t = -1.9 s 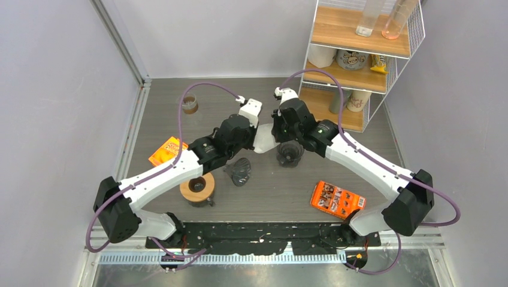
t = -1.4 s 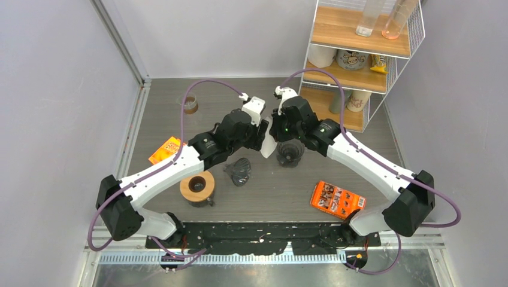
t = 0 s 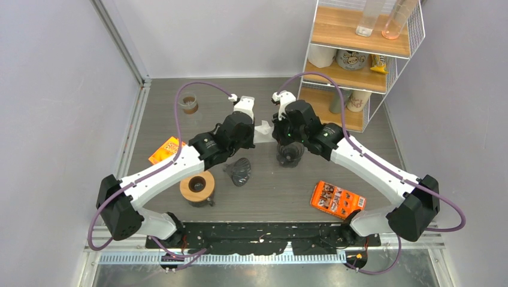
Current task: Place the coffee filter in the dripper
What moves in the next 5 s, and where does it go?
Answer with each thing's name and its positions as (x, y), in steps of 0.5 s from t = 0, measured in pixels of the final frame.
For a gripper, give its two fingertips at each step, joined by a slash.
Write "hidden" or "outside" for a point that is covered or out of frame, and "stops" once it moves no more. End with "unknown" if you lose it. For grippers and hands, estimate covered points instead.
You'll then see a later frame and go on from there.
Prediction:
white paper coffee filter: (264, 132) (264, 131) (264, 131) (262, 129) (263, 126) (264, 127) (273, 134) (286, 140) (292, 141) (295, 142) (298, 143)
ribbed glass dripper cone: (239, 171) (239, 171) (239, 171) (239, 171) (239, 171) (239, 171) (239, 171) (239, 171) (239, 171) (242, 167) (240, 157)
robot's left gripper: (252, 133)/(252, 133) (253, 134)/(253, 134) (255, 136)/(255, 136) (252, 136)/(252, 136) (257, 133)/(257, 133) (252, 134)/(253, 134) (240, 145)/(261, 147) (226, 158)/(246, 163) (229, 163)/(240, 166) (234, 161)/(234, 161) (229, 150)/(230, 150)
robot's right gripper: (274, 134)/(275, 134) (272, 133)/(277, 131) (265, 128)/(285, 121) (266, 129)/(288, 123) (268, 128)/(272, 127) (271, 129)/(272, 129) (277, 136)/(277, 135) (291, 139)/(292, 139) (297, 142)/(297, 142) (299, 143)/(300, 143) (302, 144)/(302, 144)

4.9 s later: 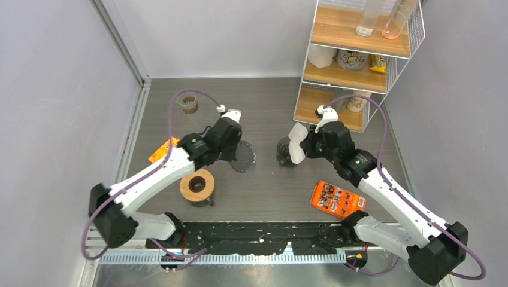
white paper coffee filter: (298, 143) (297, 143) (296, 143) (296, 143) (296, 144) (297, 145) (297, 145) (291, 140) (256, 144) (224, 173) (223, 172)
ribbed glass dripper cone: (242, 156) (226, 166) (210, 176) (205, 178) (218, 169) (221, 168) (219, 171) (216, 174) stops
dripper stand with wooden ring: (198, 188) (199, 188) (199, 189) (206, 186) (219, 178) stops
robot's left gripper: (231, 151)/(232, 151) (198, 168)/(198, 168) (188, 181)/(189, 180) (196, 179)/(196, 179) (208, 172)/(209, 172) (213, 170)/(214, 170) (202, 183)/(213, 178) (194, 180)/(216, 172) (171, 170)/(194, 159) (156, 174)/(180, 162) (170, 172)/(193, 165)
robot's right gripper: (301, 144)/(302, 144) (303, 144)/(303, 144) (300, 145)/(301, 145) (299, 145)/(299, 145) (299, 145)/(300, 145) (300, 146)/(300, 146) (300, 146)/(300, 146) (298, 143)/(299, 143) (257, 144)/(257, 143) (229, 170)/(229, 169) (228, 170)/(229, 169)

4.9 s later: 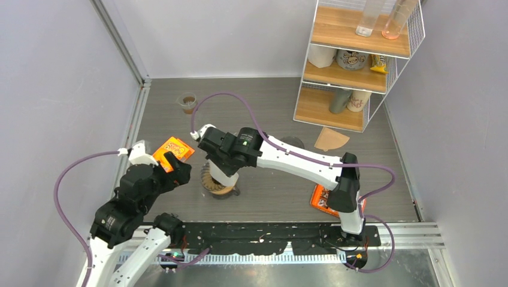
white paper coffee filter: (223, 171) (218, 174) (215, 174) (213, 175) (213, 176) (213, 178) (214, 174) stops
robot's left gripper: (167, 173)/(190, 165) (177, 170)/(199, 164) (182, 169)/(204, 166) (198, 167)/(207, 167) (213, 170)/(215, 170) (216, 171)/(218, 170) (220, 172)/(222, 171) (218, 174)/(222, 174) (217, 177)/(224, 176) (214, 176)/(227, 175) (213, 175)/(228, 175)
robot's right gripper: (228, 169)/(228, 169) (223, 172)/(228, 167) (218, 168)/(228, 158) (247, 151)/(259, 145) (290, 137)/(303, 136) (307, 143)/(320, 143) (322, 145)/(340, 148) (317, 144)/(341, 149) (315, 145)/(339, 149) stops

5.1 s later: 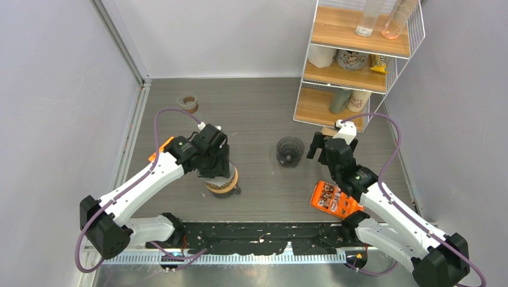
robot's left gripper: (214, 175)/(228, 175) (214, 173)/(227, 173) (213, 170)/(227, 170) (209, 171)/(224, 171) (209, 170)/(224, 170) (197, 161)/(222, 161) (176, 135)/(201, 127) (158, 140)/(179, 126) (165, 129)/(180, 114) (170, 116)/(184, 101) (171, 114)/(185, 100)
robot's right gripper: (312, 145)/(336, 150) (311, 146)/(335, 150) (310, 148)/(333, 151) (309, 148)/(333, 151) (309, 148)/(332, 151) (309, 148)/(332, 151) (311, 146)/(334, 149) (320, 138)/(343, 143) (325, 134)/(348, 141) (314, 138)/(336, 144) (294, 139)/(311, 144)

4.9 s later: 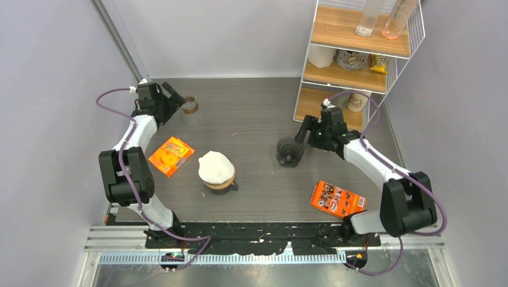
smoky grey plastic dripper: (290, 152) (285, 148) (280, 124) (275, 128) (273, 130) (269, 126) (244, 101) (198, 78) (183, 84) (183, 86) (185, 88)
robot's left gripper: (171, 114)/(184, 100) (177, 112)/(190, 99) (209, 99)/(228, 100) (251, 126)/(265, 139) (256, 130)/(266, 139) (263, 131)/(264, 132) (244, 111)/(247, 112) (191, 84)/(193, 84) (180, 94)/(182, 94) stops
robot's right gripper: (295, 139)/(313, 144) (295, 145)/(296, 145) (292, 121)/(293, 121) (286, 126)/(287, 127) (282, 127)/(283, 128) (279, 123)/(287, 128) (304, 104)/(322, 113) (310, 118)/(329, 128) (310, 119)/(328, 130) stops

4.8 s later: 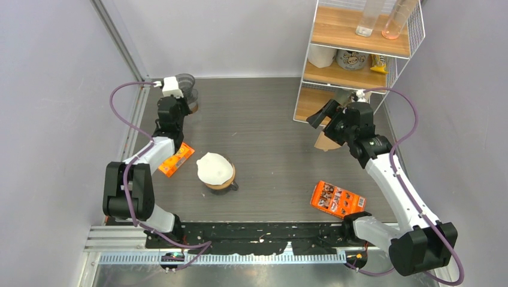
brown paper coffee filter: (331, 140) (331, 140) (331, 140) (331, 140) (331, 140) (331, 140) (331, 140) (332, 143) (327, 143) (303, 134) (279, 133)
robot's left gripper: (182, 98)/(184, 97) (180, 97)/(186, 97) (173, 99)/(193, 96) (167, 95)/(190, 91) (186, 108)/(208, 108) (187, 116)/(208, 116) (178, 118)/(200, 115) (175, 118)/(198, 114) (179, 118)/(201, 115) (211, 119)/(229, 122) (258, 123)/(272, 130)
robot's right gripper: (308, 119)/(326, 131) (309, 121)/(326, 133) (309, 121)/(326, 133) (314, 124)/(333, 135) (317, 133)/(338, 140) (312, 137)/(332, 143) (318, 139)/(331, 143) (323, 143)/(329, 145) (323, 146)/(324, 146) (302, 139)/(303, 138) (279, 138)/(281, 136)

